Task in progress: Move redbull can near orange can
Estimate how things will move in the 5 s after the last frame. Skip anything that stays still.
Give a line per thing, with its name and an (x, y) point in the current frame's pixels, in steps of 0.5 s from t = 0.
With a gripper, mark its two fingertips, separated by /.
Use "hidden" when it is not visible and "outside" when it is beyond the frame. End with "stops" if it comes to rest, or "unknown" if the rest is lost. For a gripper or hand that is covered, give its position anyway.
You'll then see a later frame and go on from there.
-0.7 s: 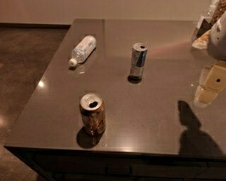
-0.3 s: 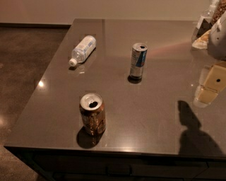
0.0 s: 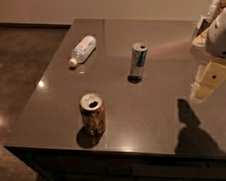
robot gripper: (195, 101)/(198, 77) (182, 86)/(191, 67) (166, 75)/(180, 59) (152, 68)/(167, 53) (139, 66)/(155, 51) (134, 66)/(148, 50) (129, 65)/(142, 49) (130, 62)/(141, 48) (131, 59)/(139, 46) (133, 57)/(138, 44) (132, 62)/(135, 47)

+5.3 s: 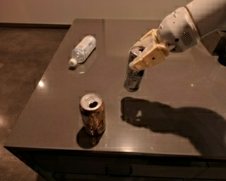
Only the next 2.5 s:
blue and silver Red Bull can: (135, 69) (131, 80) (129, 89) (127, 95) (123, 98) (120, 99)
robot gripper: (131, 66)/(131, 51) (128, 80)/(124, 64) (126, 90)/(120, 74) (124, 97)/(118, 80) (123, 102)/(114, 79) (123, 106)/(111, 78)

